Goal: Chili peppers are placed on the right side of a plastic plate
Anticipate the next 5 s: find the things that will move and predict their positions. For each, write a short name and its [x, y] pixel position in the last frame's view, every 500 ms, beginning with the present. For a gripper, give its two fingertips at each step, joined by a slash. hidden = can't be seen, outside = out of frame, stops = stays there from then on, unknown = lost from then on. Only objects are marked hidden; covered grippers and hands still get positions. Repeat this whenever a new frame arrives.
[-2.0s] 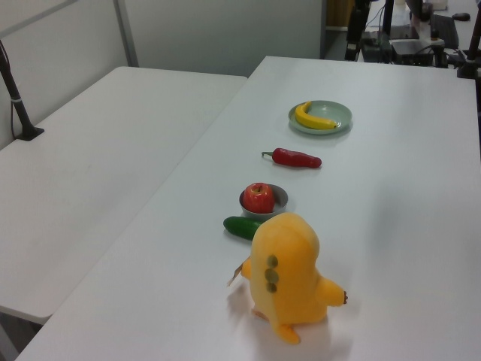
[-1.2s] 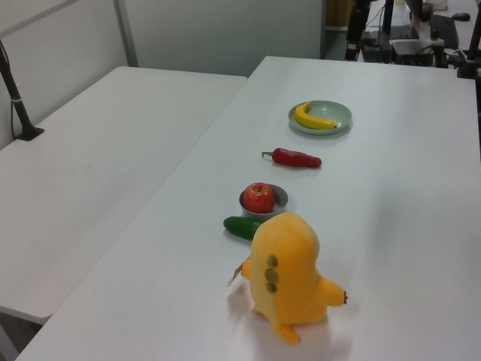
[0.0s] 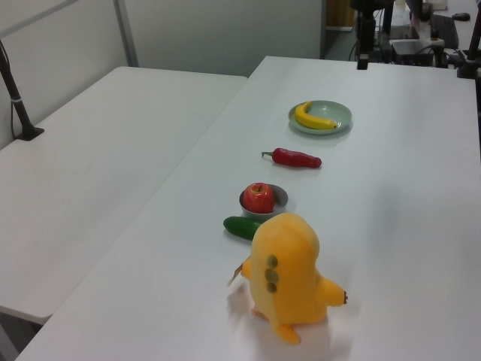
red chili pepper: [294, 158] [294, 158] [294, 158] [294, 158] [294, 158] [294, 158] [294, 158] [292, 159] [292, 158] [290, 151] [289, 144]
gripper: [358, 56]/[360, 69] [328, 68]/[327, 82] [305, 95]/[302, 110] [295, 119]/[291, 135] [294, 140]/[290, 157] [295, 149]/[292, 167] [294, 156]/[293, 169] [294, 160]/[293, 168] [294, 159]/[293, 167] [291, 153]/[290, 161] [290, 146]/[289, 154]

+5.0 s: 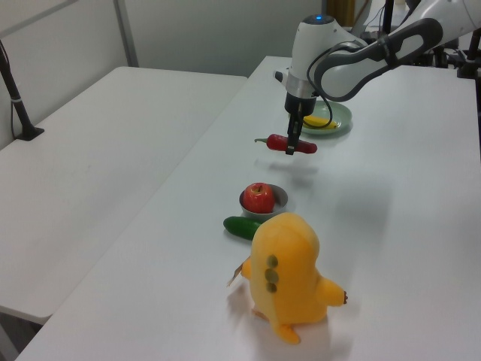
red chili pepper: [289, 144] [289, 144] [292, 117] [309, 86] [328, 70] [337, 73] [338, 84] [335, 91] [333, 97] stops
gripper: [290, 146]/[289, 154] [290, 146]/[289, 153] [293, 120]/[291, 127] [309, 87]/[307, 94] [330, 71]/[328, 78] [337, 74]/[336, 82] [339, 86]/[338, 94] [336, 92]/[335, 100] [334, 86]/[333, 101] [330, 59]/[326, 78] [342, 20]/[336, 35]

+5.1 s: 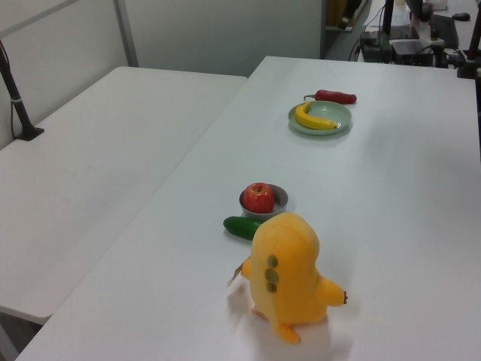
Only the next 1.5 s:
gripper: [348, 15]/[342, 28] [386, 8]/[374, 14] [385, 32]/[375, 40] [366, 50]/[357, 59]

